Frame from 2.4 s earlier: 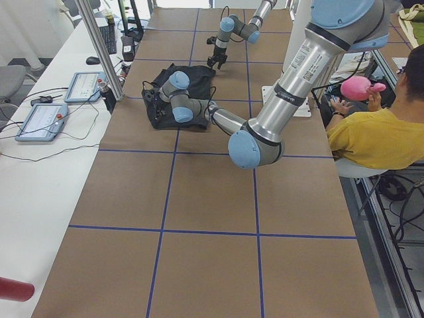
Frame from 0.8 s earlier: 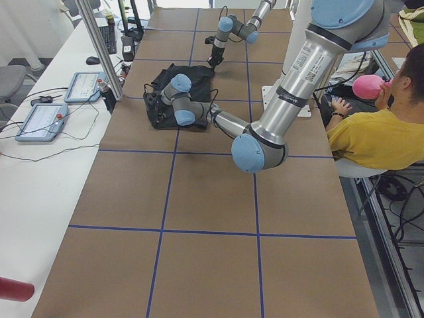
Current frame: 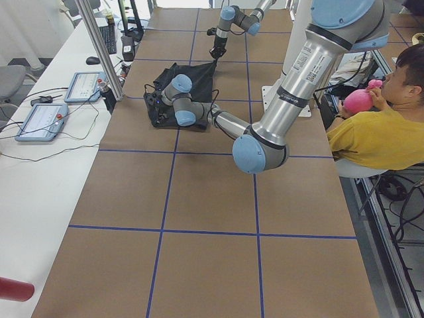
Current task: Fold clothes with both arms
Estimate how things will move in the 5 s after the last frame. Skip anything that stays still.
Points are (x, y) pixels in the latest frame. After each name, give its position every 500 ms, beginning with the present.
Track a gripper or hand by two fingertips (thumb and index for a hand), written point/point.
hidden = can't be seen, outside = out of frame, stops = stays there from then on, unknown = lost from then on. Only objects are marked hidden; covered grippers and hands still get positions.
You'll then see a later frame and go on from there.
black shirt: (184, 94) (195, 91) (213, 88) (218, 88) (218, 88) (218, 89) (218, 89) (218, 89) (218, 89) (215, 88) (207, 92)
pink plush toy: (360, 100) (368, 99) (362, 101) (362, 100) (365, 98) (368, 95) (363, 98) (359, 101) (361, 98) (367, 97) (365, 99)
green garment: hidden (409, 13) hidden hidden hidden (407, 26) stops
hand on the left: (345, 109)/(341, 101) (355, 111)/(349, 102) (348, 109)/(346, 98) (350, 109)/(346, 98) (354, 109)/(348, 99) (358, 110)/(350, 100) (352, 111)/(346, 102) (346, 111)/(342, 104) (346, 108)/(342, 100) (356, 110)/(350, 100) (352, 110)/(347, 100)
hand on the right: (372, 98)/(370, 90) (381, 99)/(381, 90) (372, 101)/(370, 94) (372, 101)/(370, 93) (376, 99)/(374, 91) (380, 97)/(378, 89) (374, 99)/(371, 91) (368, 101)/(365, 94) (373, 100)/(371, 92) (379, 97)/(377, 89) (375, 98)/(374, 90)
robot's left gripper: (156, 121)/(151, 105) (160, 117)/(155, 101) (172, 110)/(167, 94) (198, 102)/(192, 87) (214, 117)/(207, 104) (214, 124)/(208, 113) (213, 124)/(209, 114) (212, 123)/(208, 115) (211, 122)/(209, 118) (204, 116)/(204, 116) (178, 113)/(178, 113)
robot's right gripper: (216, 63)/(216, 63) (234, 60)/(234, 60) (263, 64)/(263, 64) (259, 65)/(264, 61) (243, 62)/(252, 57) (236, 63)/(245, 59) (235, 63)/(245, 59) (235, 63)/(245, 59) (235, 63)/(245, 59) (234, 62)/(244, 58) (232, 59)/(242, 56)

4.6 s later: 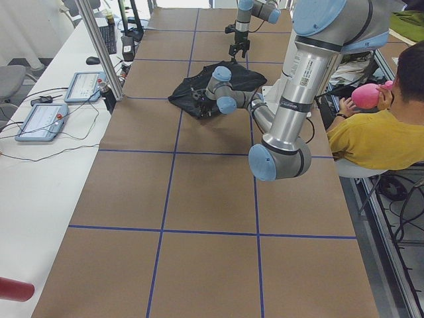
black shirt: (215, 88) (205, 93) (193, 97) (186, 99) stops
green garment: (407, 25) (406, 25) (406, 24) (406, 24) (406, 25) (406, 26) (406, 27) (406, 28) (405, 29) (404, 32) (403, 34)
hand on the left: (358, 111)/(352, 100) (350, 109)/(346, 100) stops
hand on the right: (380, 96)/(378, 88) (374, 98)/(372, 90) stops
robot's left gripper: (201, 116)/(201, 116) (169, 111)/(169, 111) (139, 107)/(139, 106) (133, 104)/(133, 100) (143, 108)/(144, 93) (161, 119)/(161, 102) (169, 125)/(168, 108) (170, 127)/(169, 111) stops
robot's right gripper: (234, 61)/(243, 58) (231, 59)/(241, 56) (227, 56)/(237, 54) (224, 57)/(234, 55) (229, 70)/(236, 65) (235, 78)/(234, 73) (228, 86)/(225, 79) (225, 91)/(222, 85) (225, 90)/(222, 84) (227, 89)/(224, 84) (226, 88)/(226, 87)

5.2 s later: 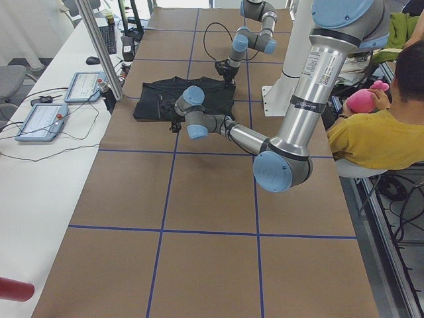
black shirt: (185, 99) (187, 99) (193, 97) stops
green garment: (402, 34) (402, 34) (405, 29) (409, 25) (412, 21) (414, 21) (416, 22) (417, 22) stops
hand on the right: (375, 97)/(370, 90) (374, 98)/(370, 90) (375, 98)/(371, 90) (374, 99)/(370, 92) (373, 101)/(369, 93) (374, 100)/(370, 93) (375, 100)/(372, 92) (376, 99)/(373, 91) (373, 101)/(369, 93) (370, 101)/(367, 93) (367, 101)/(365, 92)
robot's right gripper: (226, 87)/(226, 87) (229, 80)/(229, 79) (237, 81)/(237, 81) (235, 79)/(234, 74) (229, 77)/(233, 70) (221, 81)/(230, 78) (221, 80)/(230, 77) (222, 80)/(230, 77) (223, 81)/(232, 78) (224, 81)/(232, 79) (228, 80)/(229, 80)

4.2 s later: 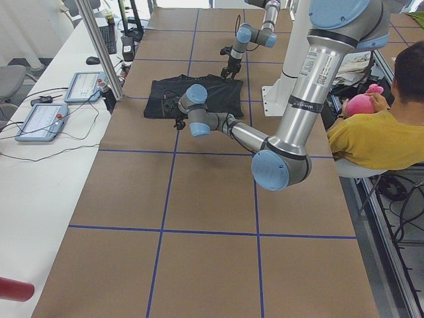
pink plush toy: (362, 104) (361, 103) (359, 102) (360, 101) (366, 101) (372, 101) (375, 102) stops
hand on the left: (347, 109)/(346, 99) (347, 112)/(345, 104) (347, 115)/(343, 109) (349, 116)/(344, 111) (363, 107)/(356, 102) (376, 98)/(369, 93) (380, 99)/(372, 91) (380, 103)/(373, 93) (380, 108)/(373, 95) (378, 107)/(372, 96) (375, 104)/(371, 95)
hand on the right: (372, 101)/(368, 94) (369, 101)/(366, 93) (366, 101)/(365, 92) (363, 101)/(364, 91) outside outside outside outside outside outside outside
robot's left gripper: (175, 125)/(173, 109) (175, 125)/(173, 109) (175, 125)/(173, 109) (181, 117)/(177, 101) (212, 107)/(205, 92) (234, 116)/(226, 103) (240, 118)/(233, 107) (244, 117)/(238, 108) (245, 117)/(240, 109) (244, 115)/(242, 112) (243, 110)/(243, 110)
robot's right gripper: (224, 81)/(232, 78) (225, 81)/(231, 79) (228, 80)/(229, 80) (229, 77)/(230, 77) stops

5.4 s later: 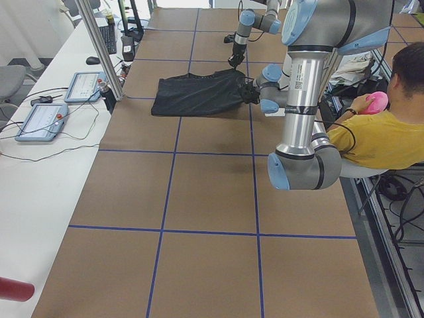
black shirt: (199, 94) (196, 93) (190, 93) (183, 93) (180, 93) stops
hand on the left: (372, 101)/(370, 94) (371, 103)/(369, 93) (371, 102)/(368, 93) (371, 102)/(367, 93) (372, 105)/(365, 94) (371, 106)/(365, 94) (370, 106)/(365, 95) (367, 104)/(363, 94) (364, 103)/(361, 93) (366, 102)/(362, 92) (368, 102)/(364, 92)
robot's left gripper: (246, 99)/(245, 98) (234, 84)/(234, 83) (197, 85)/(197, 85) (158, 100)/(156, 96) (146, 112)/(141, 98) (151, 109)/(147, 93) (158, 123)/(162, 107) (161, 149)/(173, 136) (161, 181)/(177, 167) (170, 201)/(184, 184) (178, 208)/(189, 187)
robot's right gripper: (233, 71)/(234, 71) (227, 63)/(228, 63) (203, 60)/(204, 60) (175, 68)/(176, 68) (159, 68)/(165, 65) (154, 61)/(164, 57) (169, 41)/(174, 36) (187, 21)/(188, 15) (200, 9)/(199, 3) (203, 3)/outside (207, 4)/outside

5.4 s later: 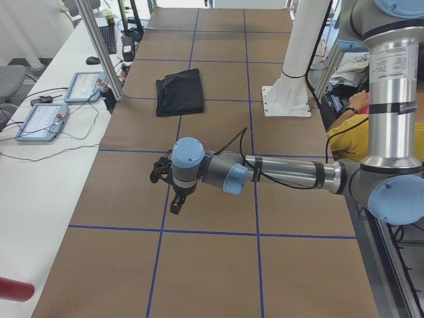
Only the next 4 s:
robot's left gripper: (176, 211)/(186, 190) (174, 216)/(184, 195) (176, 220)/(186, 198) (182, 219)/(191, 197) (182, 216)/(191, 194) (182, 214)/(191, 193) stops

